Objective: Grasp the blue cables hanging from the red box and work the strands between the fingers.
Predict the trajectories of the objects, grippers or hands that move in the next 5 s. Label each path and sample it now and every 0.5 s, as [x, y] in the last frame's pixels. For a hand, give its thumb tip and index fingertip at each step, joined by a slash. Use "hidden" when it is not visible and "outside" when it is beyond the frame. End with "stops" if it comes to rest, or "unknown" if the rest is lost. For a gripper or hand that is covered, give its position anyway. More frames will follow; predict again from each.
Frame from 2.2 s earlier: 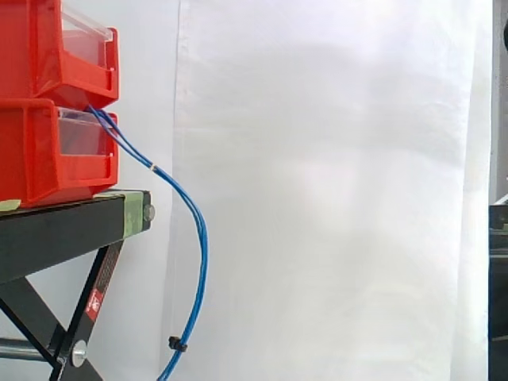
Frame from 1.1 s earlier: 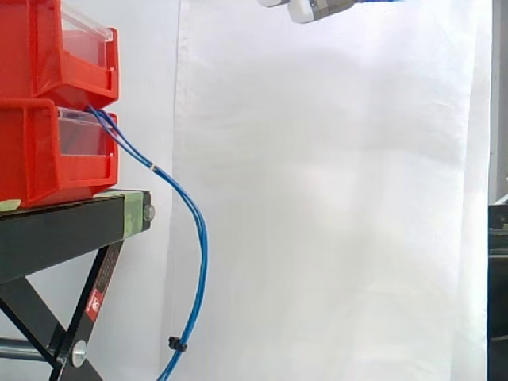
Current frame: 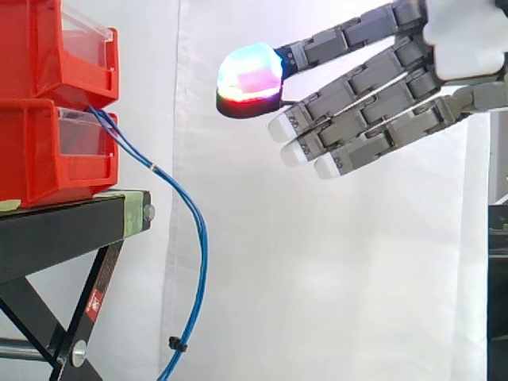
blue cable bundle: [202, 237] [202, 237] [202, 237] [202, 237] [202, 237] [199, 239] [188, 240] [204, 239] [236, 237] [248, 236] [251, 232]
five-fingered robot hand: [345, 0]/[227, 86] [379, 10]/[252, 134] [297, 145]/[198, 256] [257, 122]/[167, 229] [193, 201]/[111, 303] [168, 209]/[86, 316] [148, 189]/[52, 308] [147, 154]/[45, 291] [154, 131]/[59, 280] [148, 142]/[67, 284] [140, 137]/[63, 287]

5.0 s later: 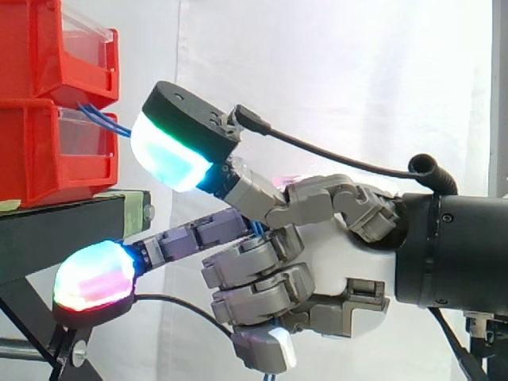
five-fingered robot hand: [140, 137]/[63, 287] [137, 143]/[65, 291] stops

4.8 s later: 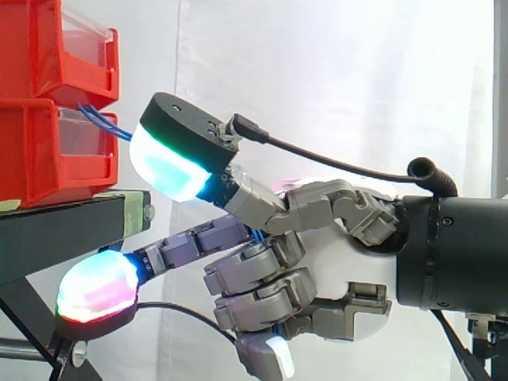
five-fingered robot hand: [138, 147]/[66, 296] [138, 147]/[66, 296] [138, 147]/[66, 296] [138, 147]/[68, 293] [138, 147]/[70, 288] [138, 147]/[71, 286] [138, 147]/[69, 286] [138, 147]/[69, 287] [138, 147]/[69, 287] [138, 147]/[69, 287] [133, 138]/[65, 277]

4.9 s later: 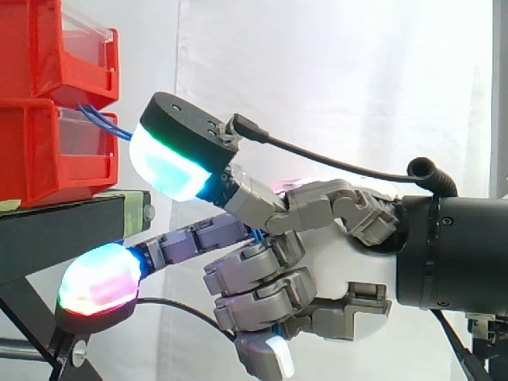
blue cable bundle: [253, 237] [229, 207] [216, 179] [219, 157] [271, 149] [291, 142] [289, 139] [288, 137] stops
five-fingered robot hand: [138, 147]/[69, 287] [113, 103]/[50, 240] [94, 76]/[48, 215] [118, 41]/[69, 176] [196, 17]/[145, 139] [237, 15]/[189, 125] [230, 13]/[190, 115] [222, 10]/[186, 108] [223, 10]/[190, 105] [222, 9]/[190, 99] [218, 33]/[192, 95]

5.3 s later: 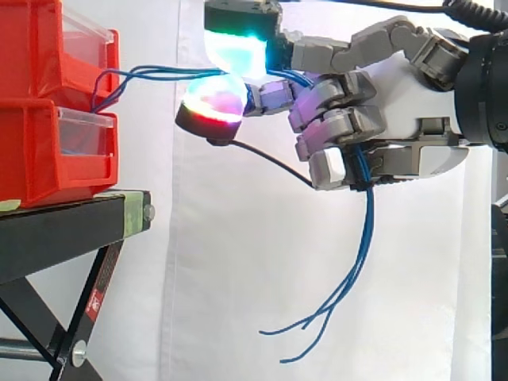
blue cable bundle: [290, 134] [292, 135] [293, 137] [295, 138] [301, 143] [296, 141] [287, 139] [287, 138] [296, 141] [305, 145] [298, 141]
five-fingered robot hand: [215, 52]/[194, 93] [215, 52]/[196, 94] [215, 53]/[197, 96] [214, 54]/[198, 97] [218, 71]/[198, 105] [218, 66]/[196, 104] [218, 55]/[195, 100] [218, 50]/[196, 95] [218, 62]/[194, 99] [226, 73]/[194, 102] [224, 67]/[193, 97]

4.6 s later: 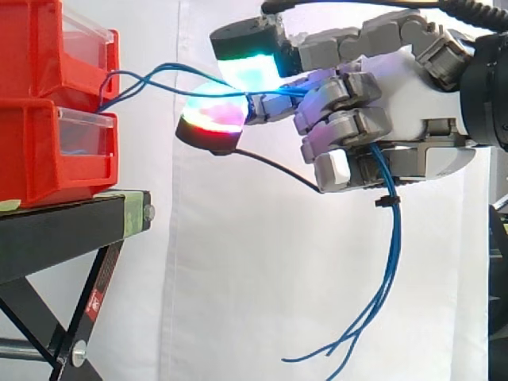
blue cable bundle: [306, 145] [296, 140] [296, 124] [298, 123] [302, 125] [310, 127] [316, 127] [317, 127] [317, 129] [317, 129] [309, 124]
five-fingered robot hand: [228, 75]/[194, 102] [223, 65]/[192, 96] [223, 52]/[202, 84] [225, 51]/[208, 85] [226, 60]/[209, 91] [231, 78]/[204, 100] [240, 83]/[205, 100] [244, 83]/[207, 100] [247, 86]/[206, 102] [247, 84]/[206, 100] [240, 68]/[209, 86]

